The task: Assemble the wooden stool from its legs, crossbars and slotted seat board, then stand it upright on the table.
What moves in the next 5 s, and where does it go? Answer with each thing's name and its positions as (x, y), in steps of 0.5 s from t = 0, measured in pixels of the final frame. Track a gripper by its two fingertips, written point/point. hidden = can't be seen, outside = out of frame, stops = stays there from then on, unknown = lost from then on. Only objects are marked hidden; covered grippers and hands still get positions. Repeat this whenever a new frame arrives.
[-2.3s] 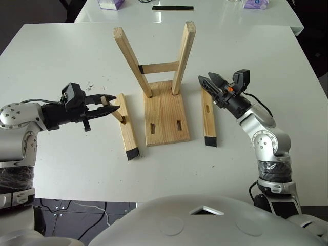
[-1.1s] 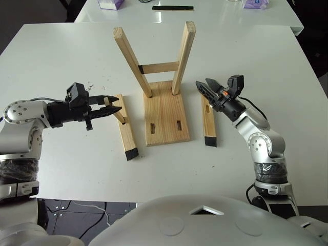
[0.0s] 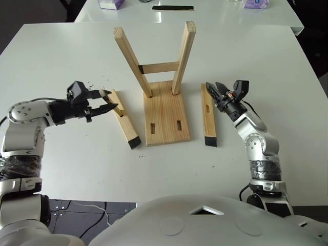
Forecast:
wooden leg: (124, 119) (122, 116) (121, 115) (121, 115) (122, 114) (122, 113) (122, 113) (122, 113) (118, 110) (100, 102) (62, 25)
wooden crossbar with black tip: (111, 104) (109, 101) (109, 99) (109, 99) (110, 98) (110, 97) (110, 97) (109, 97) (104, 95) (78, 89) hidden
left gripper: (112, 92)/(118, 105) (80, 68)/(93, 73) (76, 53)/(92, 50) (82, 54)/(97, 48) (76, 50)/(90, 43) (73, 100)/(89, 96) (108, 117)/(125, 114) (117, 117)/(135, 113) (116, 116)/(126, 113) (97, 108)/(107, 104) (55, 23)/(66, 20)
right gripper: (206, 82)/(215, 82) (210, 87)/(219, 88) (214, 90)/(224, 91) (215, 92)/(225, 92) (215, 92)/(225, 93) (217, 94)/(227, 95) (218, 94)/(229, 94) (218, 94)/(229, 93) (220, 93)/(231, 93) (231, 90)/(242, 92) (263, 28)/(270, 34)

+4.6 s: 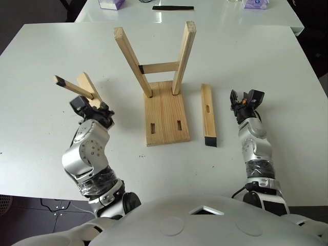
wooden leg: (96, 100) (54, 6) (119, 15) (167, 37) (184, 44) (189, 45) (198, 52) (205, 56) (211, 59) (204, 99) (207, 103)
wooden crossbar with black tip: (73, 88) hidden hidden (117, 10) (127, 18) (127, 22) (129, 33) (144, 38) (167, 40) (169, 97) (172, 104)
left gripper: (93, 106)/(103, 102) (46, 3)/(56, 0) (106, 4)/(126, 0) (143, 50)/(158, 71) (154, 60)/(167, 84) (157, 63)/(170, 86) (160, 71)/(171, 93) (144, 75)/(155, 91) (116, 76)/(128, 82) (87, 72)/(92, 65) (87, 75)/(92, 68)
right gripper: (233, 90)/(244, 92) (271, 13)/(277, 19) (215, 0)/(230, 0) (212, 27)/(202, 6) (195, 49)/(195, 28) (187, 45)/(181, 27) (188, 63)/(183, 43) (193, 69)/(191, 50) (201, 68)/(203, 51) (198, 108)/(197, 92) (201, 112)/(199, 96)

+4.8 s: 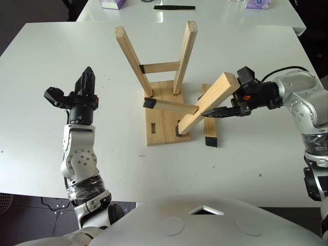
slotted wooden seat board: (166, 113) (167, 112) (164, 110) (161, 109) (161, 104) (162, 102) stops
wooden leg: (206, 105) (207, 99) (201, 99) (192, 101) (190, 97) stops
wooden crossbar with black tip: (171, 106) (174, 100) (168, 104) (159, 106) (158, 100) (158, 97) stops
wooden leg: (133, 62) (133, 62) (130, 61) (128, 58) (134, 53) (137, 50) stops
wooden leg: (184, 58) (184, 56) (180, 55) (178, 54) (182, 52) (185, 50) stops
wooden crossbar with black tip: (159, 68) (160, 67) (156, 66) (154, 64) (159, 60) (161, 57) stops
left gripper: (85, 73)/(89, 66) (90, 77)/(95, 71) (97, 80)/(104, 73) (104, 85)/(113, 78) (98, 89)/(107, 82) (81, 105)/(90, 97) (71, 123)/(79, 112) (73, 123)/(80, 112) (72, 122)/(80, 112) (73, 123)/(81, 113) (75, 124)/(83, 113)
right gripper: (200, 114)/(198, 98) (203, 108)/(201, 92) (196, 109)/(193, 94) (187, 112)/(187, 96) (187, 110)/(193, 92) (193, 107)/(205, 93) (198, 108)/(214, 101) (198, 115)/(214, 107) (201, 118)/(217, 110) (202, 120)/(219, 112) (203, 122)/(221, 114)

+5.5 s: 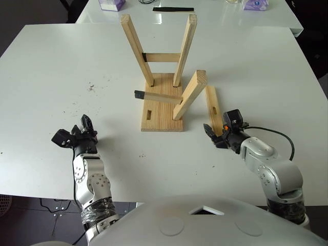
wooden leg: (215, 116) (216, 115) (223, 98) (246, 26) (226, 9) (198, 30) (185, 38) (178, 39) (124, 40) (92, 60) (109, 91)
left gripper: (76, 125)/(84, 114) (69, 123)/(78, 111) (57, 102)/(66, 91) (32, 28)/(38, 20) outside (150, 0)/(166, 0) (164, 0)/(179, 0) (152, 0)/(166, 0) (121, 16)/(132, 24) (104, 47)/(114, 60) (117, 78)/(126, 90)
right gripper: (203, 124)/(222, 116) (209, 124)/(224, 118) (219, 109)/(231, 107) (238, 37)/(252, 42) (225, 10)/(240, 5) (202, 55)/(215, 31) (199, 67)/(208, 42) (203, 58)/(202, 32) (218, 24)/(223, 14) (226, 1)/(240, 2) (223, 4)/(239, 4)

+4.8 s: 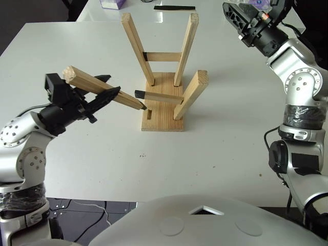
slotted wooden seat board: (162, 102) (162, 102) (167, 102) (171, 102) (167, 99) (161, 96) (161, 97) (161, 97) (161, 95) (163, 95) (163, 98)
wooden leg: (190, 95) (190, 95) (200, 92) (208, 87) (201, 83) (192, 80) (191, 77) (195, 75) (196, 71) (197, 74) (192, 83)
wooden crossbar with black tip: (158, 97) (158, 97) (168, 98) (177, 96) (171, 93) (162, 89) (165, 89) (167, 88) (169, 86) (170, 89) (164, 94)
wooden leg: (104, 89) (118, 94) (127, 99) (136, 96) (134, 91) (130, 90) (132, 94) (135, 94) (139, 90) (141, 91) (135, 91)
wooden leg: (137, 50) (137, 50) (138, 52) (138, 54) (133, 51) (126, 49) (121, 52) (118, 53) (120, 52) (122, 52) (130, 50)
wooden leg: (185, 50) (185, 50) (186, 47) (184, 46) (179, 44) (171, 41) (166, 41) (163, 40) (163, 39) (167, 39) (176, 43)
wooden crossbar with black tip: (161, 57) (161, 57) (162, 57) (162, 57) (157, 55) (150, 52) (145, 54) (143, 54) (145, 52) (147, 53) (154, 53)
left gripper: (111, 76)/(121, 87) (127, 82)/(134, 95) (137, 88)/(143, 101) (146, 86)/(150, 100) (145, 81)/(148, 95) (141, 82)/(145, 96) (143, 85)/(147, 99) (145, 85)/(152, 97) (148, 81)/(156, 94) (150, 82)/(157, 95) (147, 83)/(152, 97)
right gripper: (223, 3)/(239, 3) (221, 5)/(237, 5) (225, 18)/(241, 18) (227, 22)/(243, 22) (225, 25)/(241, 24) (222, 0)/(237, 0) (148, 34)/(158, 19) (154, 72)/(157, 71) (152, 90)/(154, 88) (238, 0)/(241, 0) (193, 68)/(194, 66)

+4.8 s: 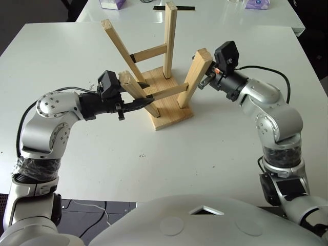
slotted wooden seat board: (165, 97) (161, 99) (167, 97) (163, 97) (165, 97) (168, 97) (172, 97) (173, 96) stops
wooden leg: (195, 78) (188, 91) (192, 90) (182, 91) (186, 91) (193, 90) (200, 88) (203, 87) (205, 85) stops
wooden crossbar with black tip: (167, 92) (158, 96) (162, 94) (153, 93) (157, 93) (164, 94) (170, 94) (173, 93) stops
wooden leg: (139, 94) (128, 87) (133, 85) (126, 83) (129, 83) (135, 84) (142, 85) (144, 85) stops
wooden leg: (125, 53) (137, 45) (145, 45) (143, 43) (145, 43) (147, 44) (149, 44) stops
wooden leg: (170, 40) (185, 47) (191, 46) (189, 47) (191, 47) (193, 46) (196, 45) stops
wooden crossbar with black tip: (149, 53) (161, 53) (168, 52) (166, 52) (168, 52) (170, 52) (173, 52) stops
left gripper: (150, 85)/(155, 99) (142, 80)/(149, 95) (140, 73)/(148, 90) (113, 75)/(124, 90) (99, 74)/(109, 84) (89, 72)/(95, 76) (79, 69)/(82, 69) (84, 62)/(87, 61) (94, 54)/(97, 53) (135, 17)/(137, 16) (154, 20)/(156, 19)
right gripper: (192, 57)/(194, 56) (193, 84)/(195, 81) (202, 75)/(203, 73) (218, 70)/(219, 68) (232, 68)/(233, 66) (245, 66)/(247, 65) (258, 65)/(261, 64) (252, 49)/(255, 48) (241, 30)/(244, 28) (199, 24)/(201, 22) (189, 30)/(190, 28)

